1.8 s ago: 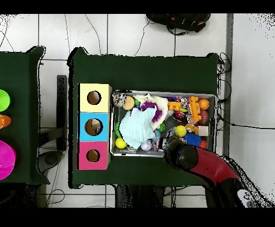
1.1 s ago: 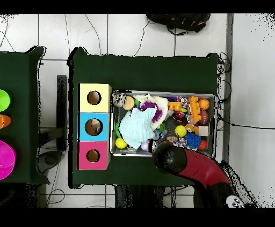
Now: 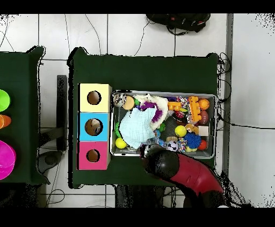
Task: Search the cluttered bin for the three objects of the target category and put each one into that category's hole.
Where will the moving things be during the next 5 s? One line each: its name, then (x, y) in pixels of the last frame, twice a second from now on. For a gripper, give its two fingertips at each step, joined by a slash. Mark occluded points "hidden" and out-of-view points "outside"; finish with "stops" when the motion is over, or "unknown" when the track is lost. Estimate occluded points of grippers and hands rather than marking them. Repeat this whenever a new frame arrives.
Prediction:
lavender ball: (144, 146) hidden hidden (150, 146) (148, 146) stops
gripper: (154, 149)/(154, 149) (149, 148)/(149, 148) (158, 144)/(158, 144) (167, 147)/(167, 147) (163, 154)/(163, 154) (155, 151)/(162, 153) (155, 151)/(163, 153) (153, 152)/(160, 154) (141, 158)/(149, 160) (141, 156)/(149, 158) (142, 152)/(150, 154)

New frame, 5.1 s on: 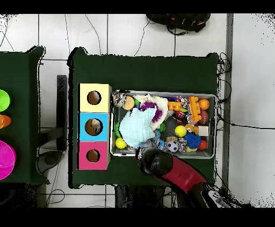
gripper: (140, 153)/(148, 156) (132, 166)/(136, 173) (137, 172)/(137, 181) (152, 166)/(151, 175) (165, 154)/(165, 163) (165, 142)/(166, 151) (161, 134)/(162, 144) (162, 128)/(163, 137) (164, 135)/(164, 144) (158, 145)/(158, 153) (153, 148)/(153, 156)

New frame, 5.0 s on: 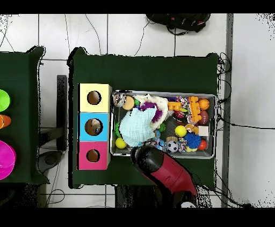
gripper: (153, 148)/(154, 156) (155, 147)/(155, 156) (158, 147)/(158, 156) (154, 148)/(153, 156) (148, 145)/(148, 154) (148, 144)/(147, 152) (151, 136)/(151, 144) (154, 131)/(154, 139) (152, 134)/(152, 142) (148, 135)/(148, 143) (143, 140)/(143, 148)

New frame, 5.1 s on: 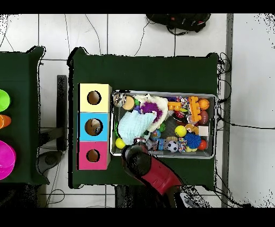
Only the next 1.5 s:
gripper: (143, 141)/(143, 149) (143, 142)/(143, 150) (141, 145)/(141, 153) (140, 147)/(140, 155)

